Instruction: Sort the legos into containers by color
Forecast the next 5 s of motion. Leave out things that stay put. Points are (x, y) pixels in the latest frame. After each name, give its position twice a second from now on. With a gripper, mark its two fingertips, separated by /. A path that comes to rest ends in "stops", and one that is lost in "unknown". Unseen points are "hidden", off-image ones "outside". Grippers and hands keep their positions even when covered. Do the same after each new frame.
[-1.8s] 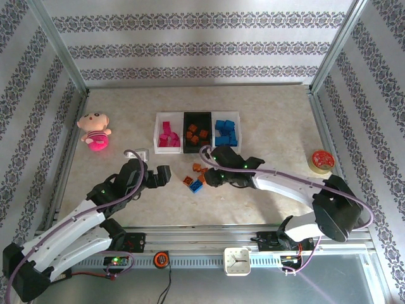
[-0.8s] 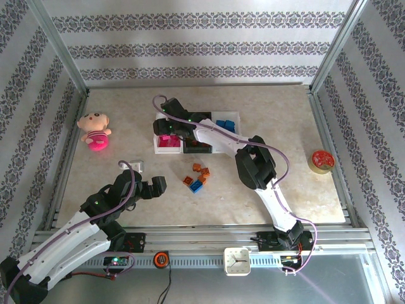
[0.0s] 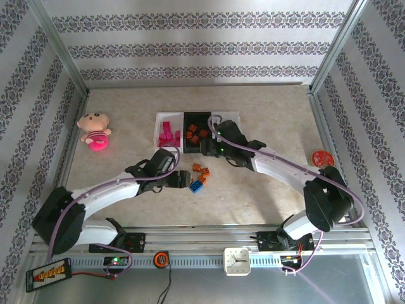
orange lego brick: (197, 167) hidden hidden hidden hidden (204, 130) stops
robot's left gripper: (173, 178)/(188, 179) (190, 166)/(203, 169) (192, 165)/(201, 167) (193, 162)/(199, 163) (202, 123)/(207, 124) (193, 120)/(211, 121) (159, 146)/(180, 145) (148, 160)/(169, 158) (147, 166)/(167, 163) (144, 175)/(164, 171) (143, 176)/(163, 172)
robot's right gripper: (203, 146)/(216, 146) (219, 149)/(232, 150) (222, 148)/(235, 149) (225, 148)/(238, 150) (227, 157)/(240, 158) (216, 170)/(229, 170) (201, 169)/(214, 169) (199, 170)/(210, 170) (217, 171)/(223, 171) (202, 134)/(207, 134) (194, 123)/(203, 124)

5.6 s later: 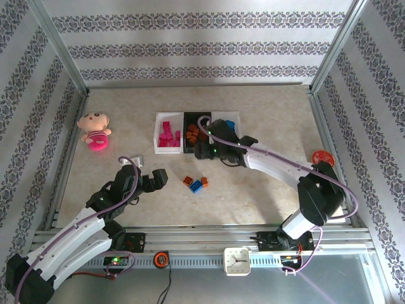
orange lego brick: (204, 182) (204, 182) (204, 182) hidden hidden (201, 134) stops
blue lego brick: (196, 186) (196, 186) (196, 186) (196, 186) (196, 186) (196, 186) (196, 186) (198, 186) (202, 185) (207, 187) (208, 187)
robot's left gripper: (144, 176)/(164, 173) (145, 178)/(165, 174) (145, 178)/(165, 174) (145, 179)/(165, 175) (146, 180)/(166, 176) (150, 182)/(168, 179) (166, 182)/(183, 184) (170, 186)/(186, 190) (174, 181)/(189, 186) (185, 175)/(197, 179) (187, 173)/(195, 175)
robot's right gripper: (198, 151)/(211, 149) (196, 180)/(207, 177) (202, 180)/(207, 179) (206, 163)/(211, 162) (194, 127)/(199, 127) (193, 126)/(205, 126) (211, 139)/(223, 139) (215, 137)/(227, 138) (216, 137)/(228, 138) (217, 138)/(229, 139) (220, 138)/(232, 139)

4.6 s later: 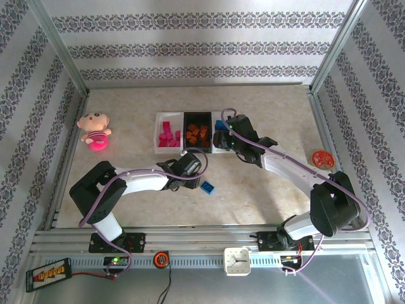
blue lego brick: (208, 187) (208, 187) (208, 187) (208, 187) hidden hidden hidden hidden (218, 133) stops
robot's left gripper: (185, 176)/(196, 179) (191, 165)/(199, 167) (195, 125)/(203, 125) (187, 122)/(206, 123) (160, 127)/(183, 127) (140, 162)/(161, 159) (138, 179)/(158, 174) (139, 183)/(159, 178) (138, 177)/(158, 172) (130, 144)/(153, 142) (120, 141)/(142, 141)
robot's right gripper: (217, 138)/(229, 139) (221, 140)/(233, 141) (227, 155)/(239, 156) (214, 177)/(226, 174) (201, 186)/(213, 182) (202, 189)/(207, 186) (210, 149)/(214, 148) (220, 130)/(226, 130) (222, 125)/(238, 127) (242, 138)/(265, 143) (258, 134)/(281, 141)

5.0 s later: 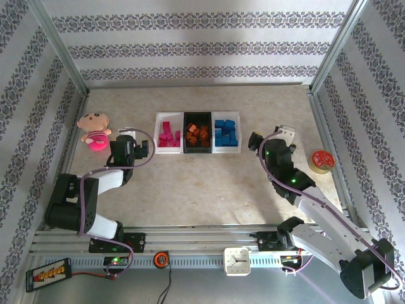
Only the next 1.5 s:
robot's right gripper: (258, 134)/(281, 141) (267, 136)/(291, 141) (268, 140)/(290, 143) (267, 136)/(288, 138)

